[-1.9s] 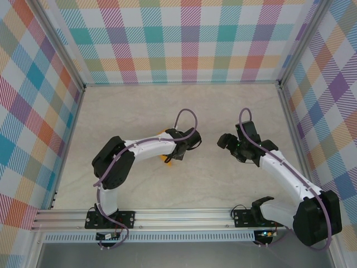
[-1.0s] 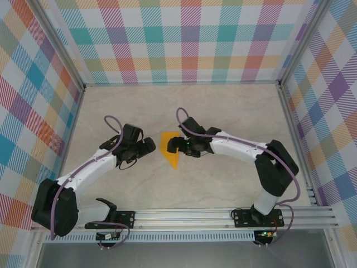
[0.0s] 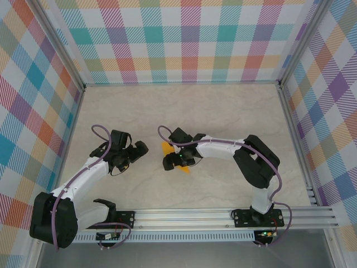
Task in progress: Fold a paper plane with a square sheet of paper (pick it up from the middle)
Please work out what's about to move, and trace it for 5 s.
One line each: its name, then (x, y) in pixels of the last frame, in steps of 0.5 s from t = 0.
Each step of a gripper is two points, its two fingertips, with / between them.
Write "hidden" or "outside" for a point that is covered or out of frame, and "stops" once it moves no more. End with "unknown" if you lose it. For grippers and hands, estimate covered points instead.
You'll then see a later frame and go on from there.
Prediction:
robot's left gripper: (129, 162)/(144, 150) (135, 159)/(149, 148) (139, 158)/(153, 147) (148, 158)/(161, 148) (162, 159)/(168, 154) (165, 164)/(171, 159) (169, 162)/(172, 159) (169, 162)/(172, 159) (171, 159)/(172, 159) (171, 156)/(172, 156) (171, 155)/(171, 155)
robot's right gripper: (167, 167)/(181, 164) (168, 158)/(181, 157) (171, 158)/(185, 159) (174, 159)/(187, 160) (174, 158)/(186, 160) (175, 158)/(186, 160) (176, 157)/(187, 159) (178, 159)/(186, 160) (181, 157)/(188, 158) (183, 161)/(191, 156) (175, 166)/(181, 158)

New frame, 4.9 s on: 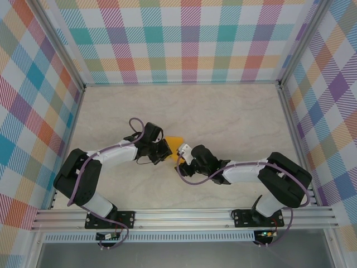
robot's left gripper: (171, 155)/(171, 155) (172, 155)/(172, 154) (172, 154)/(172, 154) (165, 156)/(171, 151) (156, 155)/(165, 147) (164, 155)/(171, 150) (171, 154)/(175, 151) (174, 153)/(176, 152) (178, 153)/(180, 151) (180, 153)/(182, 152) (178, 150)/(180, 149)
robot's right gripper: (176, 165)/(182, 158) (175, 166)/(179, 160) (175, 159)/(179, 155) (176, 158)/(176, 158) (180, 155)/(180, 155) (182, 158)/(182, 158) (183, 157)/(183, 157) (182, 157)/(183, 157) (183, 160)/(185, 160) (183, 159)/(185, 159) (182, 157)/(182, 157)

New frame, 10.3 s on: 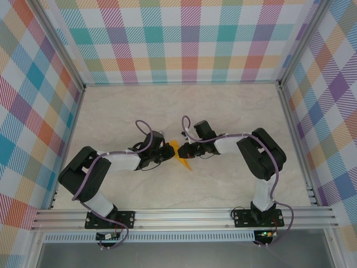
robot's right gripper: (177, 156)/(177, 156) (175, 154)/(175, 154) (177, 154)/(177, 154) (178, 155)/(178, 155) (178, 155)/(178, 155) (178, 155)/(178, 155) (177, 154)/(178, 155) (179, 154)/(182, 155) (183, 156)/(185, 157) (183, 159)/(185, 159) (183, 159)/(183, 159)

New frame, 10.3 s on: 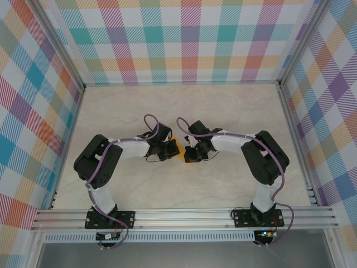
robot's left gripper: (177, 153)/(177, 153) (177, 153)/(177, 153) (177, 153)/(177, 153) (177, 153)/(177, 153) (177, 153)/(177, 153) (177, 153)/(177, 153) (177, 153)/(178, 153) (173, 149)/(173, 149) (166, 145)/(167, 145) (163, 143)/(164, 142) (154, 134)/(155, 134)
robot's right gripper: (187, 161)/(187, 161) (186, 163)/(187, 163) (188, 164)/(189, 164) (194, 168)/(195, 168) (186, 158)/(188, 158) (186, 161)/(186, 161) stops

